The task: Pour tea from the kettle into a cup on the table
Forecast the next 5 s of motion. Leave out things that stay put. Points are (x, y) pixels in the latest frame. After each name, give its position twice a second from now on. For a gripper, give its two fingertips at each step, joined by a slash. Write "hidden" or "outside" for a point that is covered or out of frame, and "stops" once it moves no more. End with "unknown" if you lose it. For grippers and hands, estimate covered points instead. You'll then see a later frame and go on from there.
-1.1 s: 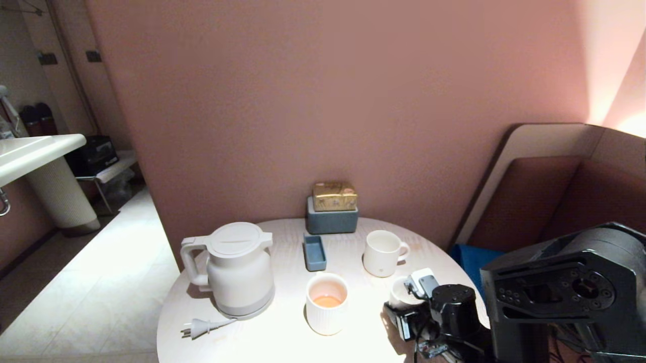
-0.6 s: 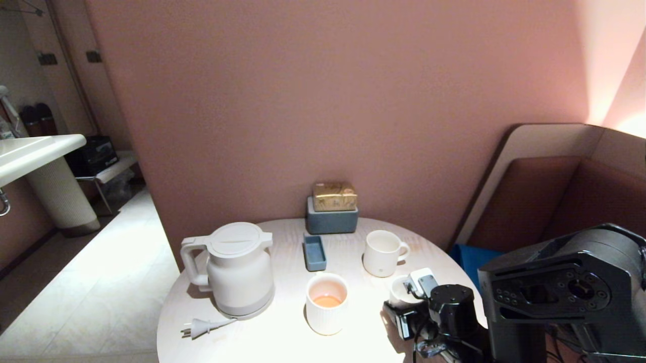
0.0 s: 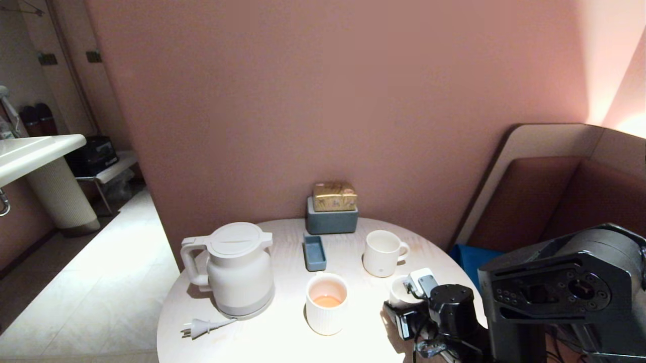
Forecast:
robot's right gripper: (390, 302)/(418, 293) (389, 299)/(417, 291) (387, 302)/(423, 292) (397, 315)/(438, 302) (428, 301)/(476, 286) (556, 245)/(637, 241) outside outside outside outside outside

